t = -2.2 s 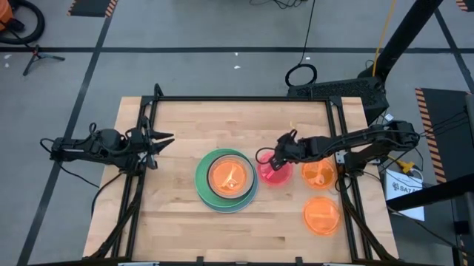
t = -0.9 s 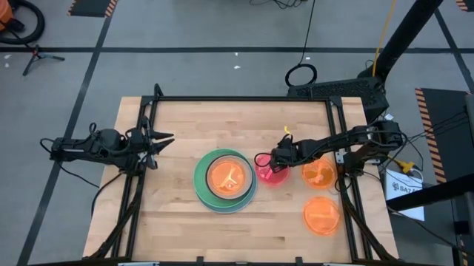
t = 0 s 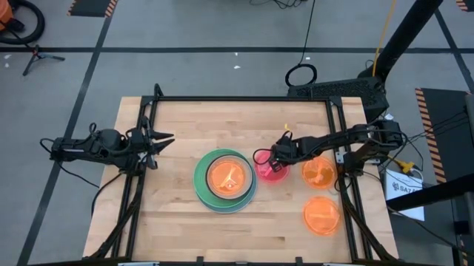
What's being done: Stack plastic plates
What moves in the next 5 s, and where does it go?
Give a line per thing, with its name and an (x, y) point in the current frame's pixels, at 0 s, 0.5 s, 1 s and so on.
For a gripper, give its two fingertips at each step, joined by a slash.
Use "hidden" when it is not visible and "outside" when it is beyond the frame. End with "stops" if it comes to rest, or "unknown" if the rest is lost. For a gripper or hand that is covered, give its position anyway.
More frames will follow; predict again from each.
robot's right gripper: (282, 158)/(284, 157) (284, 154)/(286, 153) (284, 143)/(286, 142) (270, 133)/(271, 132) (265, 129)/(267, 128) (269, 129)/(271, 128) (274, 99)/(274, 99) (278, 88)/(278, 88) (280, 81)/(280, 81) (275, 139)/(275, 139) (279, 138)/(279, 138)

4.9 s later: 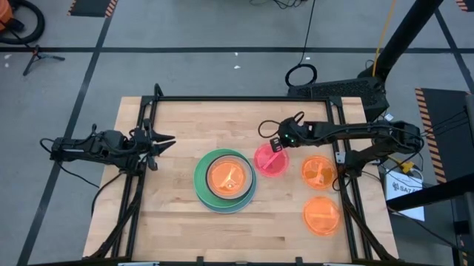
robot's right gripper: (279, 139)/(279, 139) (279, 138)/(279, 138) (278, 134)/(278, 134) (279, 132)/(279, 132) (279, 132)/(279, 132) (279, 132)/(279, 132) (287, 145)/(288, 145) (285, 149)/(290, 147) (283, 148)/(290, 146) (282, 149)/(290, 147) (280, 147)/(287, 144)

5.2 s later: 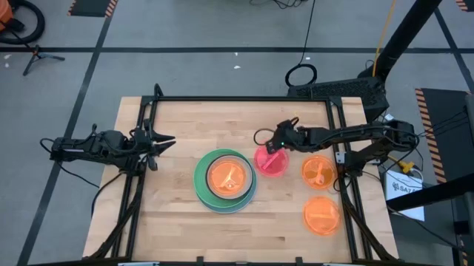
robot's right gripper: (272, 139)/(279, 136) (266, 105)/(273, 102) (277, 82)/(278, 82) (266, 112)/(266, 112) (266, 130)/(266, 130) (266, 129)/(266, 129) (266, 129)/(266, 129) (263, 132)/(266, 132) (267, 151)/(274, 149) (284, 151)/(293, 150) (279, 154)/(288, 151)

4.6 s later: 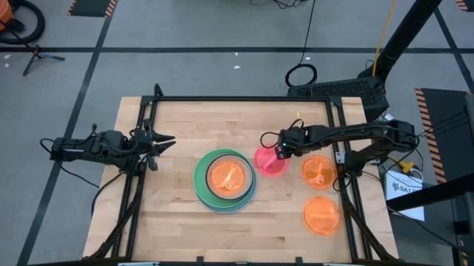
pink plastic plate: (271, 160) (271, 160) (271, 160) (271, 160) (271, 160) (270, 160) (270, 160) (269, 158) (268, 157) (267, 144) (248, 150)
robot's right gripper: (285, 152)/(293, 150) (279, 153)/(287, 151) (281, 152)/(286, 150) (282, 151)/(285, 150) (282, 151)/(285, 150) (281, 152)/(286, 151) (281, 154)/(286, 152) (283, 153)/(284, 152) (283, 150)/(283, 150) (284, 137)/(284, 137) (266, 137)/(266, 137)

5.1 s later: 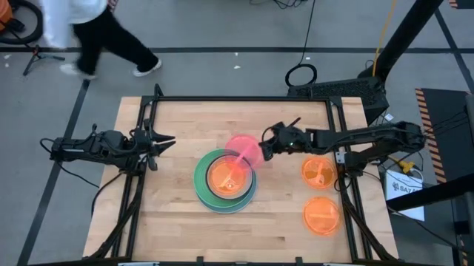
pink plastic plate: (244, 152) (231, 168) (230, 171) (229, 171) (226, 170) (225, 171) (224, 173) (226, 177) stops
robot's right gripper: (260, 143)/(260, 142) (245, 156)/(246, 155) (242, 155)/(244, 153) (228, 161)/(229, 159) (226, 166)/(226, 166) (225, 172)/(225, 172) (222, 178)/(222, 178) (227, 174)/(227, 174) (265, 158)/(265, 158) (298, 162)/(298, 162) (300, 170)/(306, 168)

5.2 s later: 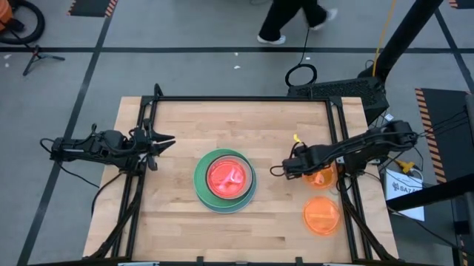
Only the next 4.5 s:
orange plastic plate: (318, 172) (319, 172) (315, 168) (283, 161) (236, 154) (228, 167) (226, 173) stops
robot's right gripper: (299, 170)/(307, 168) (298, 171)/(303, 170) (296, 171)/(296, 171) (273, 163)/(273, 163) (238, 167)/(238, 167) (226, 182)/(226, 182) (226, 186)/(227, 182) (231, 182)/(234, 176) (254, 177)/(259, 172) (281, 189)/(288, 186)

